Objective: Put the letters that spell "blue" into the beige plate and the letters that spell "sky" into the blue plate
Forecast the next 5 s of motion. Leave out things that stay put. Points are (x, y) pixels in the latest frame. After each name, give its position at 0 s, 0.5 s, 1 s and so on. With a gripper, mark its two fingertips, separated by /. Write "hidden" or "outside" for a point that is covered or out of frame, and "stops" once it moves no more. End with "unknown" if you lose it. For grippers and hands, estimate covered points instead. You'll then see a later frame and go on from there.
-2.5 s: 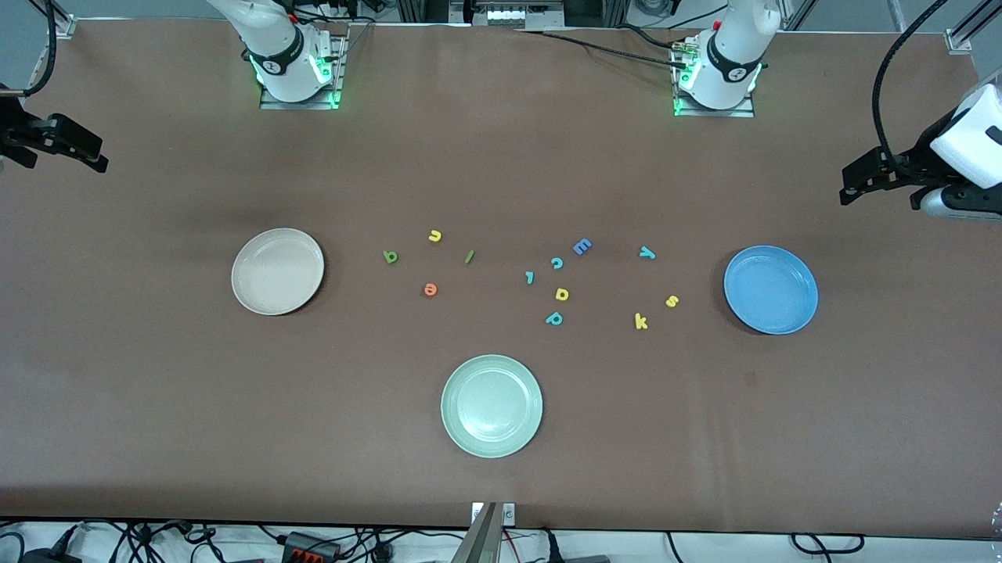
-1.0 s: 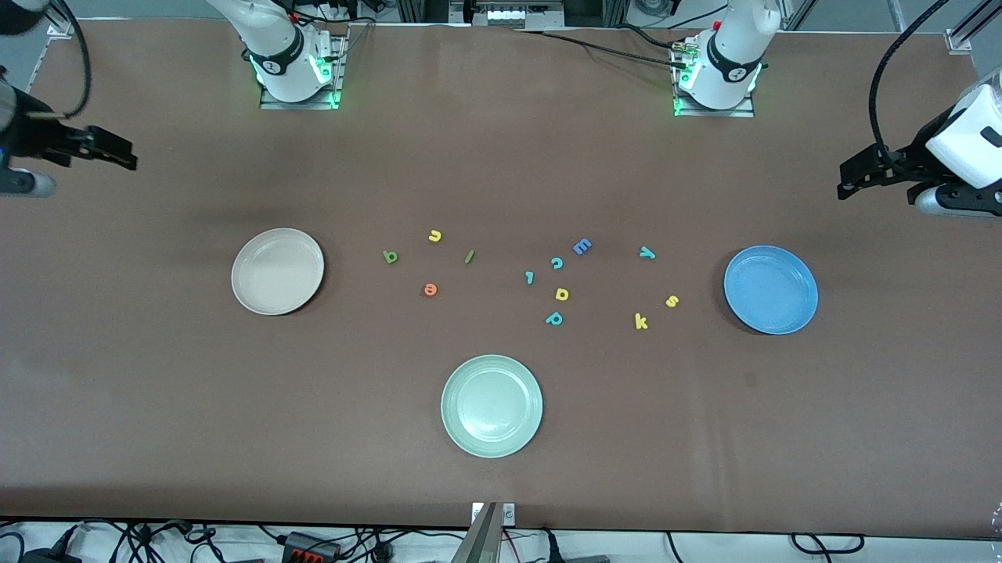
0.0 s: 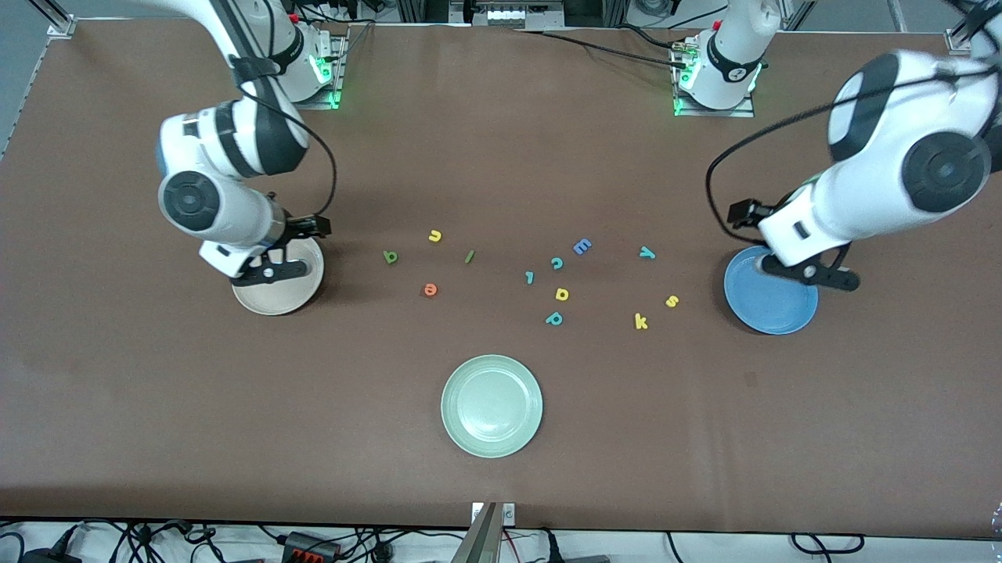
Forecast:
green letter b: (390, 257) (390, 257) hidden hidden hidden hidden hidden hidden hidden (283, 264) (283, 264)
robot's left gripper: (738, 223)/(792, 234) (663, 280)/(711, 283) (636, 317)/(679, 317) (626, 317)/(667, 317) (627, 318)/(662, 321) (632, 322)/(653, 324) (636, 324)/(647, 325) (699, 319)/(710, 321) (760, 302)/(772, 304) (735, 300)/(772, 307) (667, 296)/(709, 296)
robot's right gripper: (274, 242)/(319, 234) (339, 253)/(380, 247) (365, 258)/(401, 252) (371, 260)/(398, 256) (380, 260)/(391, 258) (337, 275)/(349, 275) (276, 263)/(288, 264) (274, 275)/(310, 278) (378, 259)/(420, 269) (439, 257)/(471, 280) (463, 251)/(488, 272)

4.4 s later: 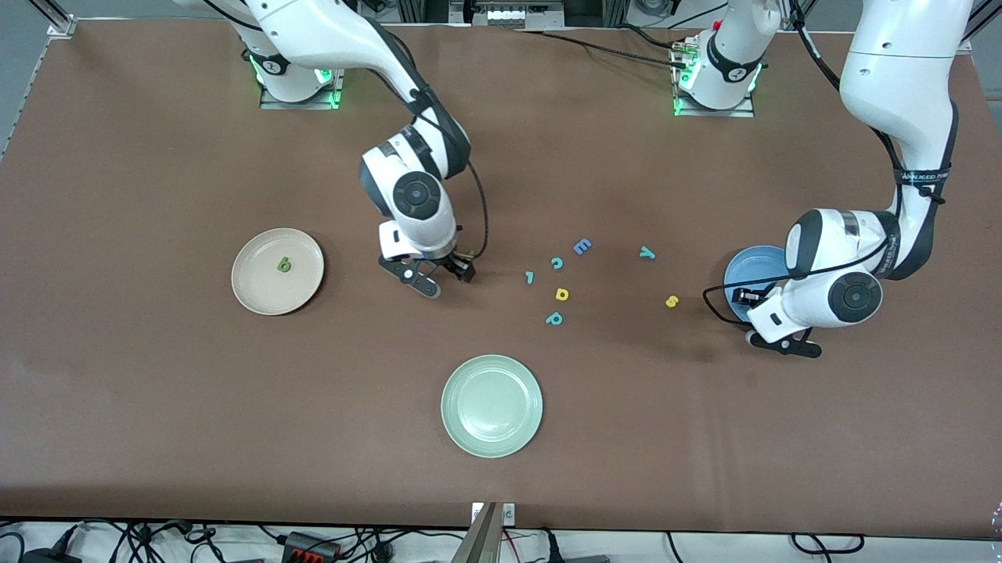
yellow letter s: (672, 300) (672, 300) hidden hidden hidden hidden hidden hidden hidden hidden (755, 296)
robot's left gripper: (741, 299)/(771, 305) (684, 297)/(727, 299) (668, 296)/(709, 308) (658, 288)/(691, 310) (665, 295)/(684, 309) (672, 299)/(680, 304) (728, 285)/(737, 290) (751, 279)/(772, 288) (708, 266)/(750, 275) (675, 260)/(715, 252) (648, 263)/(683, 247)
robot's right gripper: (425, 255)/(459, 276) (457, 256)/(483, 276) (464, 249)/(486, 268) (469, 255)/(479, 263) (444, 268)/(447, 270) (316, 270)/(320, 272) (297, 259)/(301, 260) (285, 261)/(312, 271) (360, 241)/(401, 250) (402, 239)/(441, 249) (416, 229)/(452, 242)

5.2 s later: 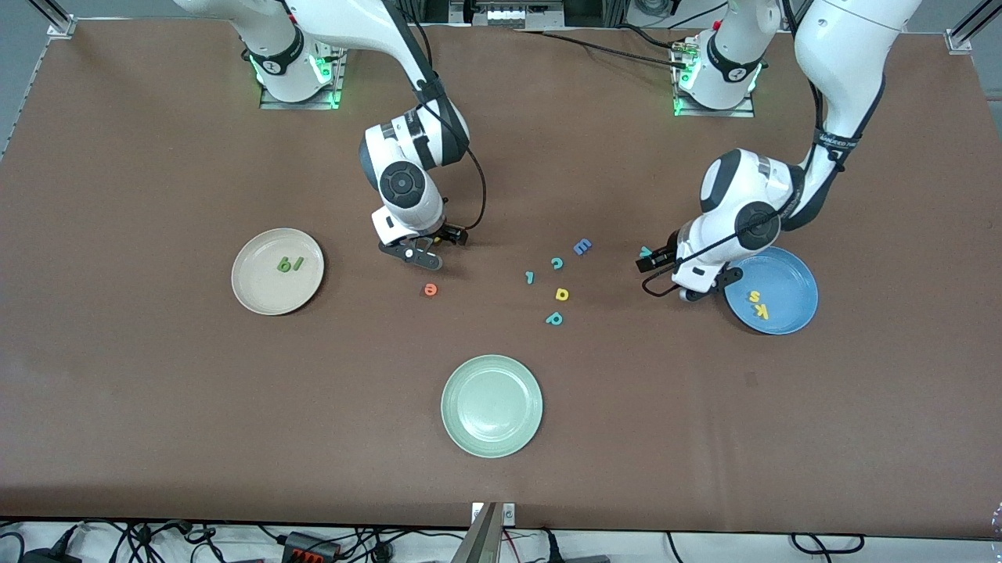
teal letter y: (647, 252) hidden hidden hidden hidden hidden hidden (775, 286) stops
robot's left gripper: (642, 263)/(676, 247) (636, 256)/(659, 245) (636, 256)/(654, 247) (640, 255)/(650, 251) (641, 256)/(650, 251) (680, 263)/(690, 259) (748, 272)/(760, 269) (772, 276)/(796, 273) (769, 268)/(818, 265) (795, 254)/(853, 255) (829, 222)/(888, 234)
robot's right gripper: (418, 228)/(453, 241) (431, 233)/(455, 242) (439, 238)/(447, 241) (433, 245)/(439, 248) (432, 243)/(444, 248) (422, 244)/(444, 253) (412, 251)/(433, 263) (418, 252)/(437, 265) (424, 252)/(441, 263) (430, 255)/(438, 261) (387, 269)/(396, 274)

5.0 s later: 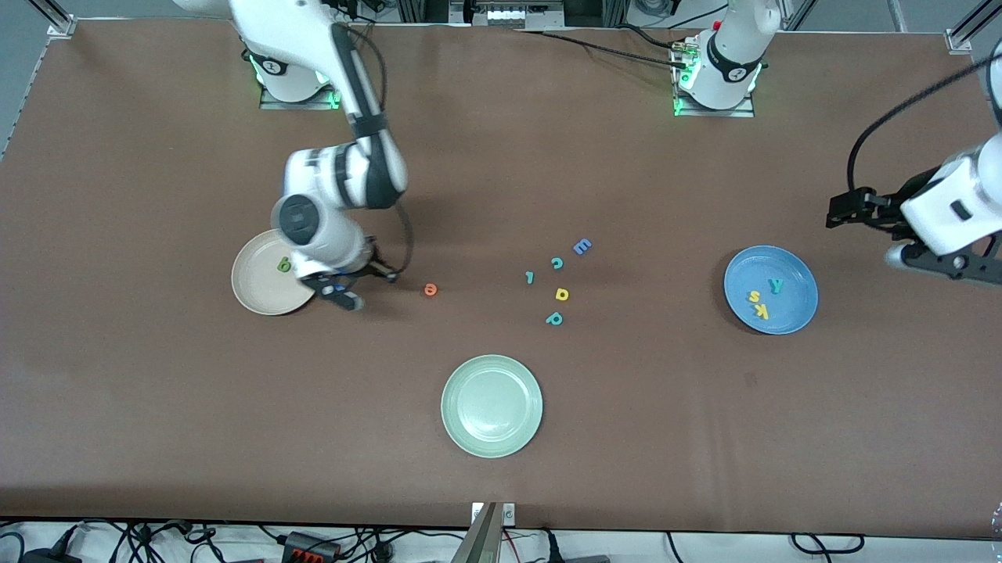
robot's left gripper: (830, 222)/(890, 234) (829, 203)/(890, 214) (833, 200)/(894, 208) stops
robot's right gripper: (376, 270)/(386, 275) (252, 266)/(262, 269) (237, 263)/(248, 265) (248, 268)/(259, 270) (242, 281)/(274, 284) (286, 307)/(327, 305) (351, 293)/(392, 296) (388, 290)/(428, 296) (410, 288)/(446, 295) (413, 291)/(448, 297) (419, 292)/(444, 297)

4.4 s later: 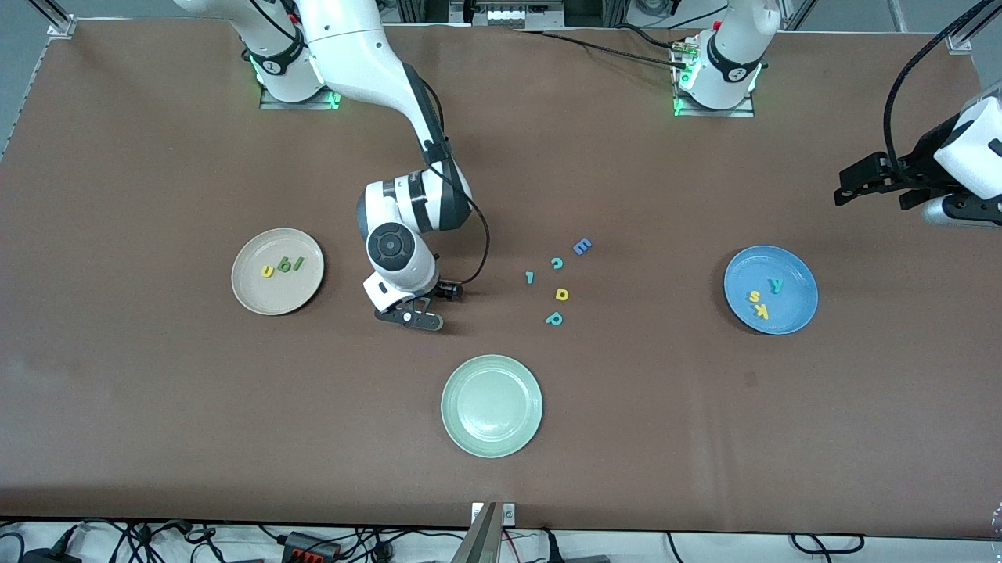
robot's right gripper: (413, 290)/(448, 296) (419, 292)/(444, 297) (419, 292)/(444, 297) (427, 294)/(439, 296) (404, 298)/(416, 300) (316, 287)/(329, 288) (285, 260)/(297, 261) (276, 257)/(302, 258) (256, 259)/(300, 262) (243, 274)/(290, 277) (230, 290)/(280, 295)

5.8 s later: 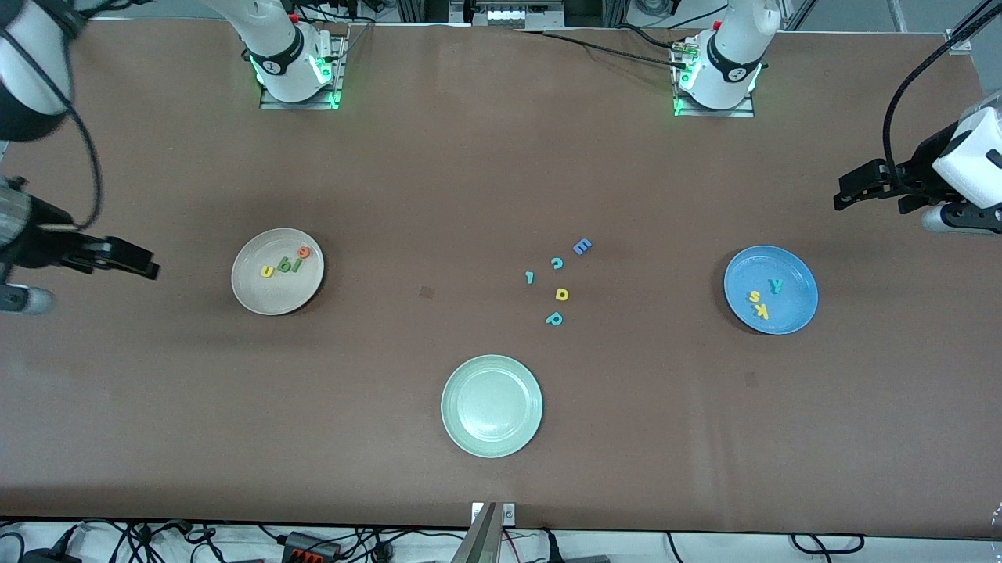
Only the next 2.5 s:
robot's right gripper: (100, 269)/(159, 274) outside/(54, 244) (6, 225)/(73, 232) (31, 193)/(94, 199) (36, 184)/(98, 190) (38, 184)/(100, 190)

